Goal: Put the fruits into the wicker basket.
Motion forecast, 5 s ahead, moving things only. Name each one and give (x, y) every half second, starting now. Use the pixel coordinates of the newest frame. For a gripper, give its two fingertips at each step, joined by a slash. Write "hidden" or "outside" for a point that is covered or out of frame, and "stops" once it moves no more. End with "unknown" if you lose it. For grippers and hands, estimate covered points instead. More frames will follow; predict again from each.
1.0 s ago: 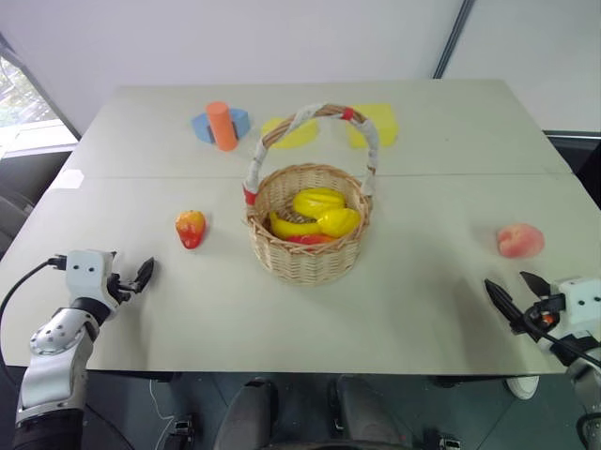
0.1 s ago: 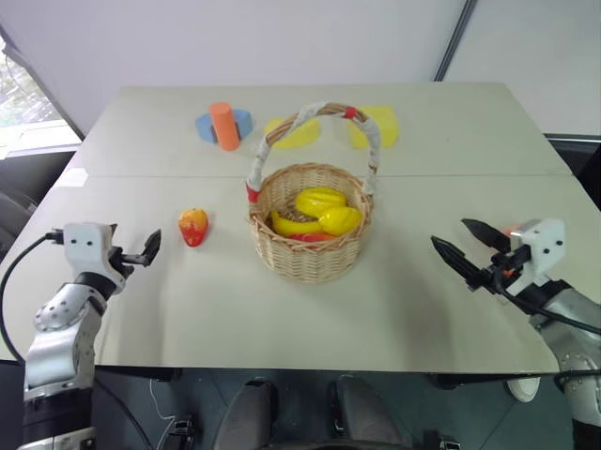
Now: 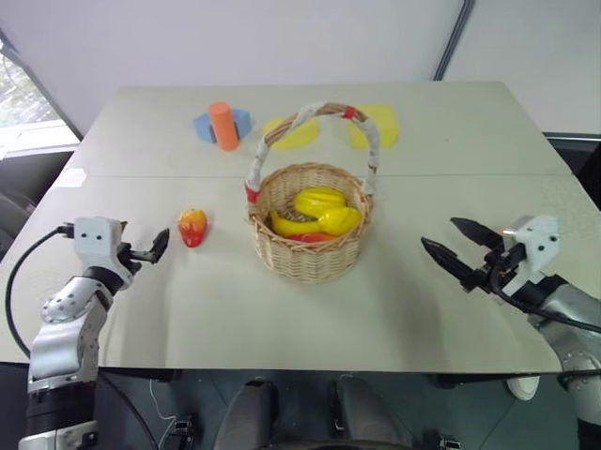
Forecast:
red and yellow fruit: (192, 228) (192, 228) (196, 227) (239, 224) (281, 221) (288, 217) hidden hidden (278, 224) stops
pink peach: (520, 241) (520, 241) (520, 241) hidden hidden (522, 241) (527, 241) (491, 235) (350, 218) (317, 210) (292, 200)
left gripper: (127, 221)/(169, 228) (173, 216)/(215, 221) (180, 222)/(208, 226) (234, 205)/(261, 220) (288, 188)/(313, 213) (318, 195)/(341, 231) (334, 221)/(352, 264) (306, 213)/(325, 253) (229, 208)/(249, 240) (235, 211)/(256, 243) (239, 209)/(260, 239)
right gripper: (421, 237)/(450, 218) (364, 249)/(383, 210) (352, 268)/(369, 228) (381, 254)/(403, 220) (410, 239)/(436, 212) (462, 230)/(493, 215) (513, 241)/(536, 235) (487, 238)/(506, 230) (356, 227)/(376, 201) (357, 218)/(385, 182) (366, 185)/(395, 168)

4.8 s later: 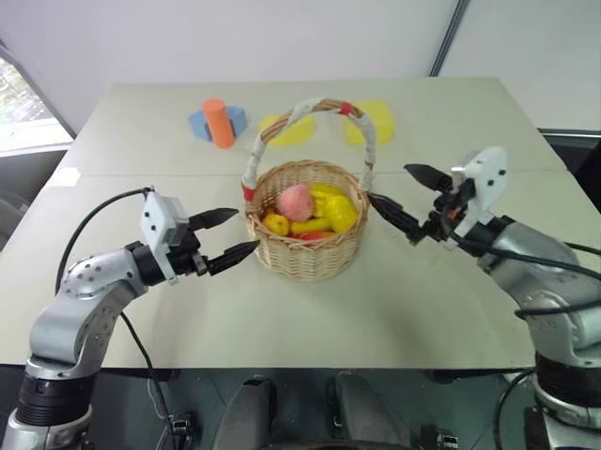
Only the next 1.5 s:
red and yellow fruit: (275, 225) (283, 222) (438, 172) hidden
pink peach: (296, 202) (286, 196) (455, 151) (490, 165)
wicker fruit basket: (309, 209) (316, 203) (485, 164) (509, 178)
left gripper: (239, 210)/(260, 241) (238, 206)/(260, 235) (250, 204)/(272, 232) (262, 200)/(286, 224)
right gripper: (366, 193)/(404, 167) (366, 172)/(382, 169) (537, 184)/(551, 159) (561, 190)/(568, 182)

